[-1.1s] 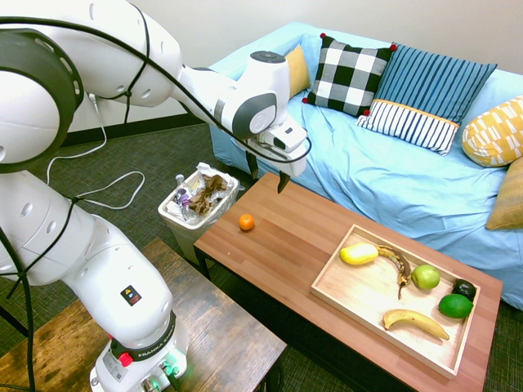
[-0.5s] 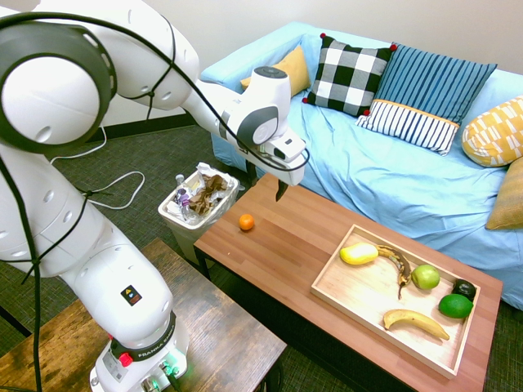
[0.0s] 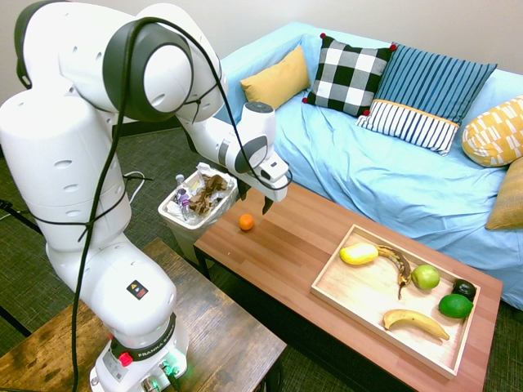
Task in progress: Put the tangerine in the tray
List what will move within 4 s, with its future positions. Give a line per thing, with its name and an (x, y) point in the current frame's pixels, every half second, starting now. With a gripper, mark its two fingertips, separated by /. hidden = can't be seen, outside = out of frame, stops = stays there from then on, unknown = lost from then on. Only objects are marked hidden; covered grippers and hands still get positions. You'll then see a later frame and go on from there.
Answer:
orange tangerine: (246, 222) (246, 222) (246, 222) (246, 222) (259, 217) (305, 212) (347, 241) (369, 275) (367, 287)
gripper: (264, 211)/(246, 198) (259, 223)/(241, 211) (256, 227)/(239, 216) (253, 227)/(239, 216) (254, 221)/(246, 215) (308, 212)/(301, 205) (357, 245)/(351, 235) (371, 282)/(366, 272) (368, 293)/(364, 282)

